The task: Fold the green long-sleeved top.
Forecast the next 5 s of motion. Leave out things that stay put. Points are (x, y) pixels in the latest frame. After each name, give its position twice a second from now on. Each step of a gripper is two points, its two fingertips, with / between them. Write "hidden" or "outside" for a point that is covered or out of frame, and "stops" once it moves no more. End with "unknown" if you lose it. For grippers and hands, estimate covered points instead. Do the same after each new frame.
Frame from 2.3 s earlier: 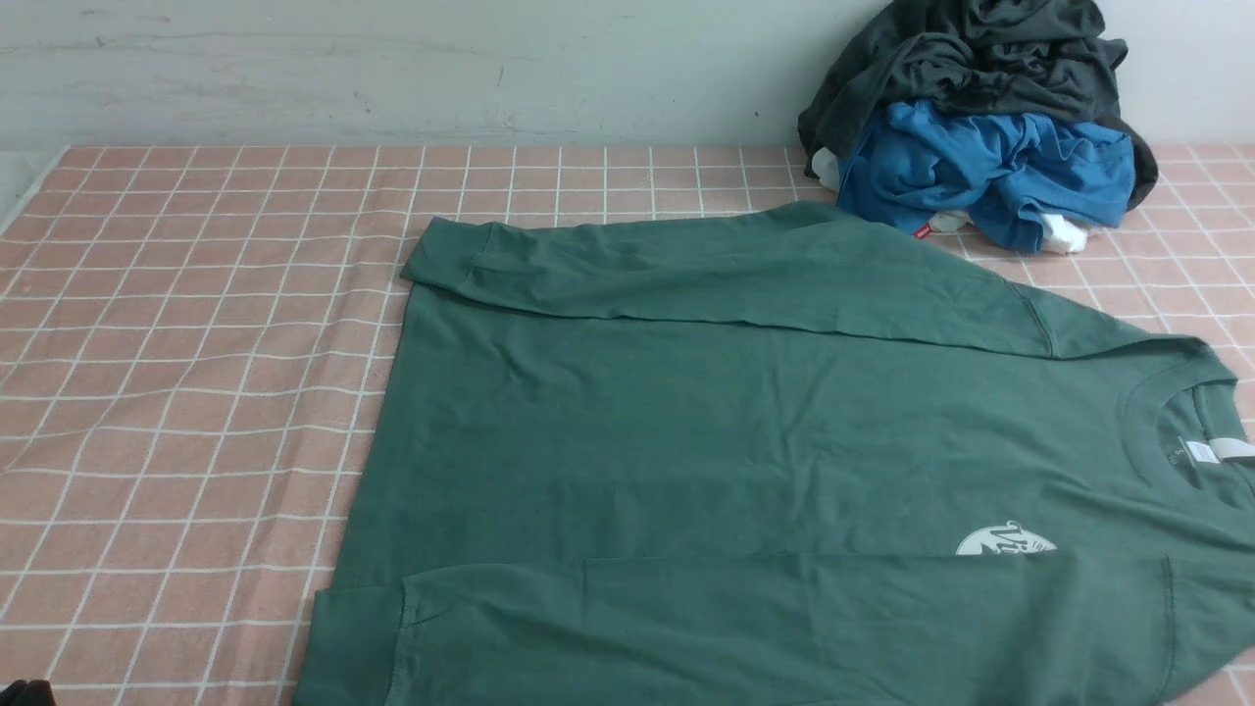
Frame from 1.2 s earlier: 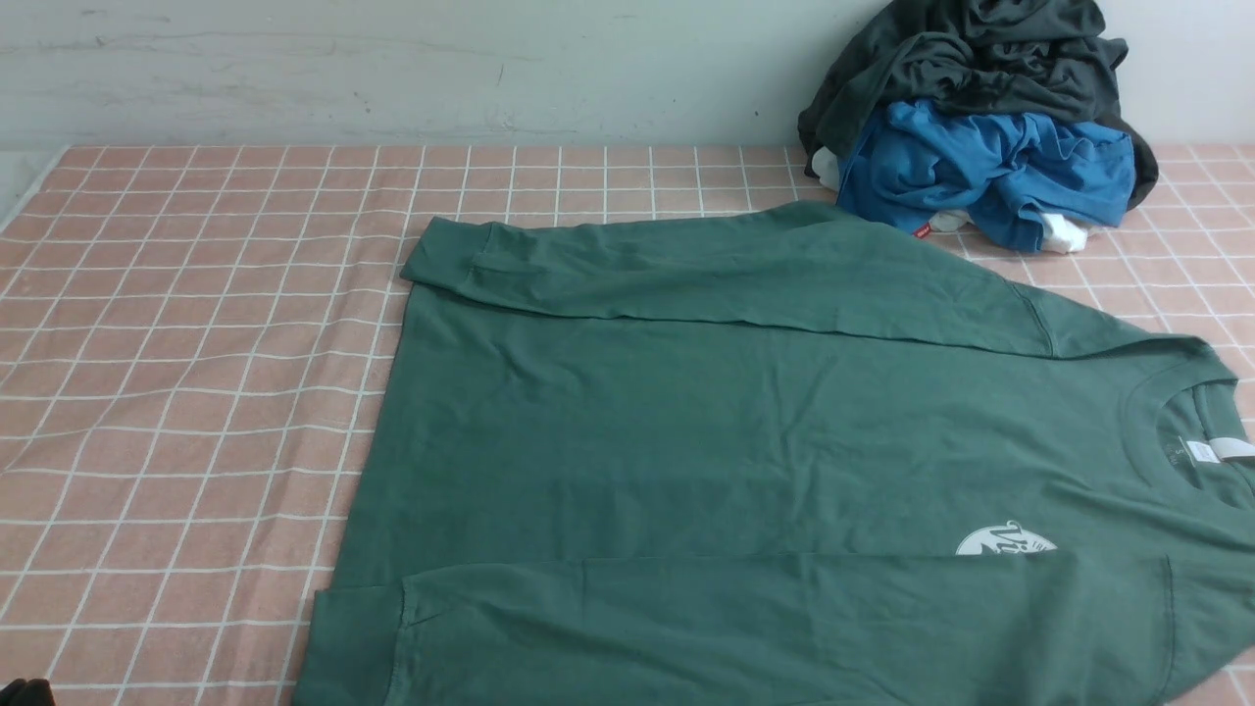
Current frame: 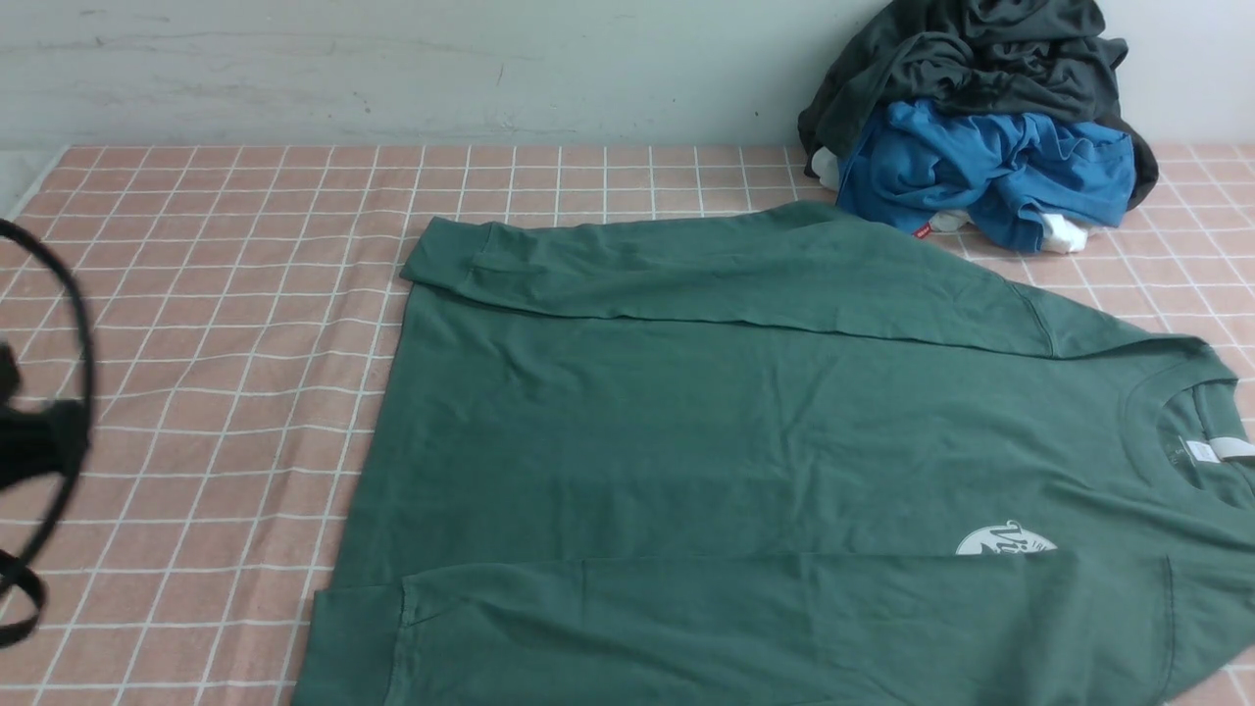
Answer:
robot's left gripper: (4, 361)/(4, 361) (307, 625)/(352, 633) (334, 594)/(387, 604) (341, 598)/(343, 598) (321, 588)/(366, 586) (342, 585)/(343, 585) (303, 611)/(329, 611) (325, 611)/(328, 611) (327, 426)/(327, 426) (370, 320)/(382, 321) (407, 223)/(448, 222)
robot's right gripper: outside (1060, 551)/(1060, 551) (1048, 534)/(1048, 534) (1044, 533)/(1045, 533) (1037, 530)/(1038, 530) (1035, 529)/(1036, 529) stops

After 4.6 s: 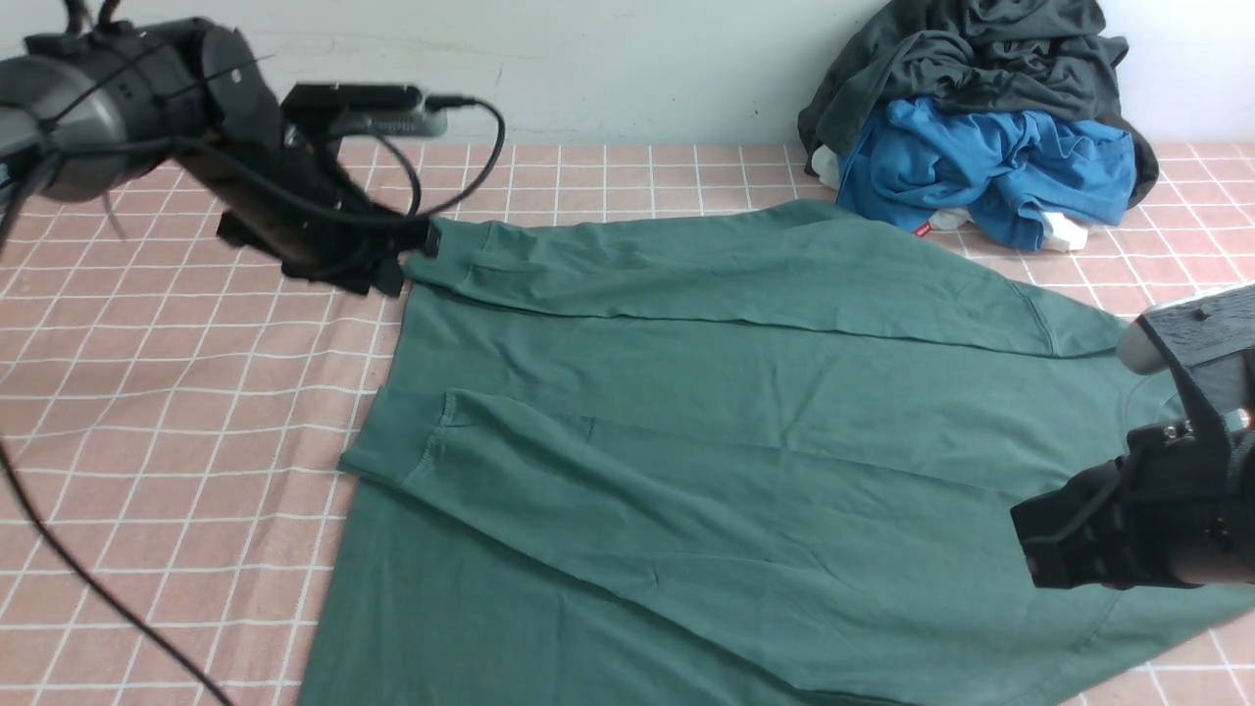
robot's left gripper: (372, 288)/(395, 289) (412, 238)/(452, 236) (422, 248)/(423, 248) (398, 235)/(436, 236) (433, 234)/(433, 234) (423, 228)/(451, 228) (434, 236)/(437, 236) (422, 240)/(425, 240) (359, 272)/(362, 272) (286, 428)/(312, 435) (327, 696)/outside
robot's right gripper: (1029, 525)/(1030, 525) (1030, 521)/(1030, 521) (1031, 512)/(1031, 512) (1027, 513)/(1027, 513) (1014, 529)/(1014, 529) (1013, 528)/(1014, 528) (1013, 527)/(1014, 527) (1012, 527)/(1012, 527) (1033, 531)/(1033, 531) (1027, 516)/(1028, 516) (1017, 560)/(1018, 560)

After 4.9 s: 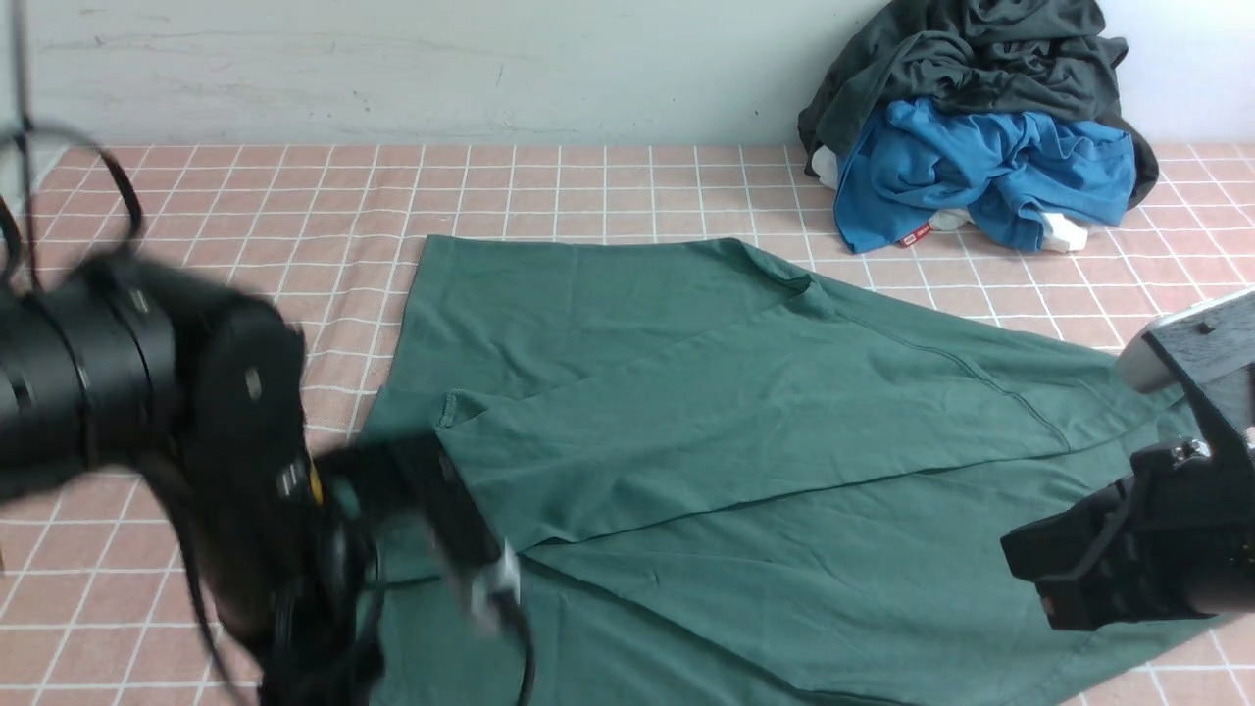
green long-sleeved top: (759, 498) (759, 498) (755, 504) (747, 514) (743, 518) (735, 516) (706, 429) (702, 406) stops
robot's left gripper: (309, 628)/(338, 697) outside outside outside outside outside (292, 279)/(295, 280) (358, 299)/(360, 300) (342, 358)/(372, 379) (351, 362)/(352, 362) (352, 367)/(380, 389)
robot's right gripper: (1020, 553)/(1020, 553) (989, 563)/(990, 562) (983, 560)/(984, 560) (1059, 642)/(1064, 619) (1156, 698)/(1134, 618) (1134, 644)/(1134, 641) (1071, 337)/(1072, 335) (997, 322)/(998, 321) (989, 333)/(990, 331) stops

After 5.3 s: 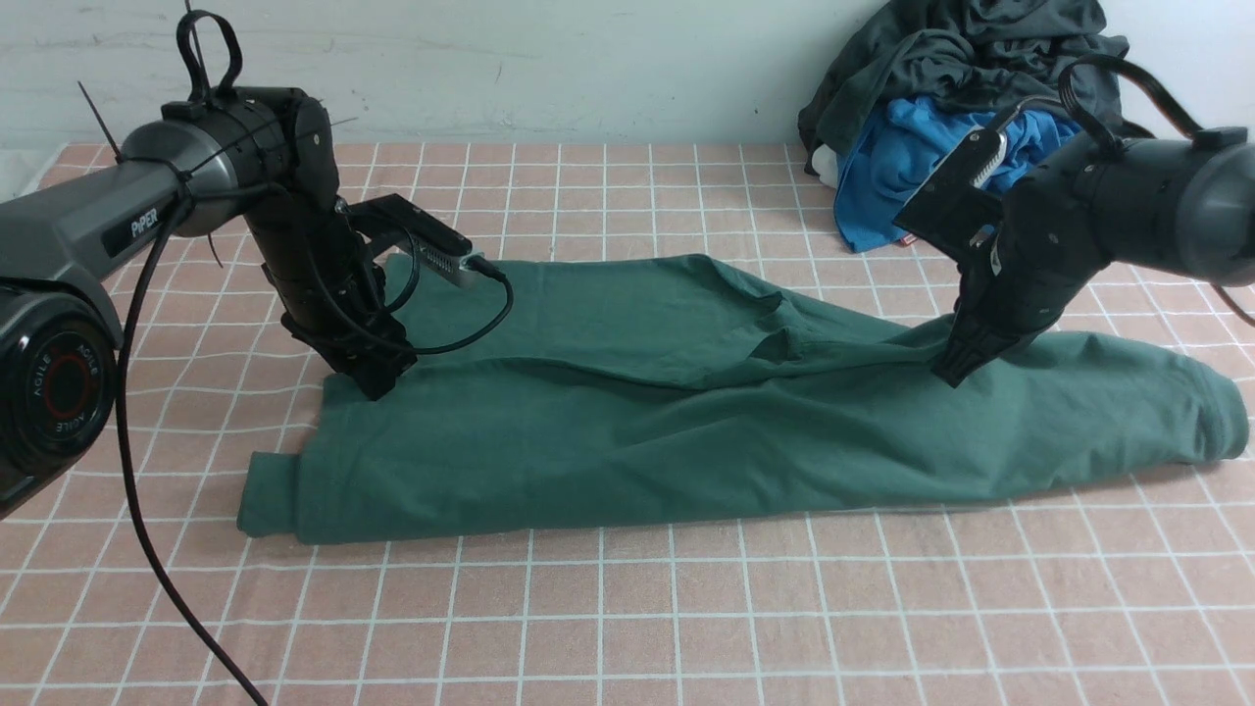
green long-sleeved top: (706, 406) (705, 388) (710, 357) (724, 356) (720, 355) (720, 348) (720, 349) (718, 349) (799, 339) (803, 341) (718, 355)
robot's left gripper: (350, 370)/(374, 389) (360, 284)/(361, 285) (386, 196)/(387, 196) (357, 189)/(404, 203) (470, 256)/(474, 257) (478, 258)/(478, 258) (407, 439)/(407, 439) (345, 122)/(345, 122) (7, 126)/(7, 127) (40, 660)/(40, 660) (102, 611)/(102, 611)
robot's right gripper: (988, 333)/(989, 331) (996, 340)/(997, 339) (1003, 279)/(1005, 278) (1006, 220)/(1054, 204) (772, 314)/(772, 314) (819, 210)/(838, 207) (1168, 252)/(1222, 252) (1116, 391)/(1184, 405) outside (811, 187)/(820, 185) (552, 282)/(591, 275)

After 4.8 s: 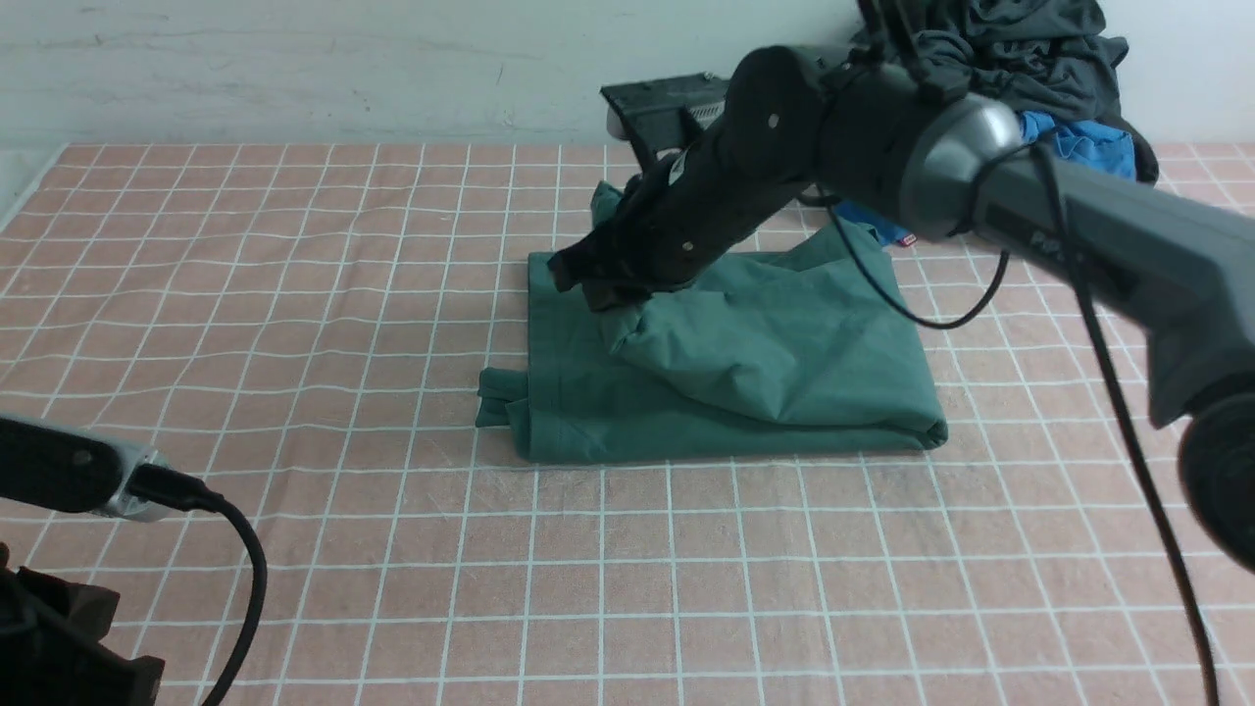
robot's left gripper: (93, 612)/(93, 612) (109, 607)/(109, 607) (123, 599)/(123, 599) (122, 602)/(122, 602) (122, 603)/(122, 603) (122, 603)/(122, 603) (123, 603)/(124, 603) (124, 607)/(124, 607) (123, 619)/(123, 619) outside (55, 699)/(55, 699)
robot's right gripper: (596, 289)/(610, 286) (590, 287)/(630, 274) (478, 374)/(478, 374) outside (974, 251)/(974, 251) (1012, 688)/(1012, 688) (1213, 674)/(1213, 674) outside stops

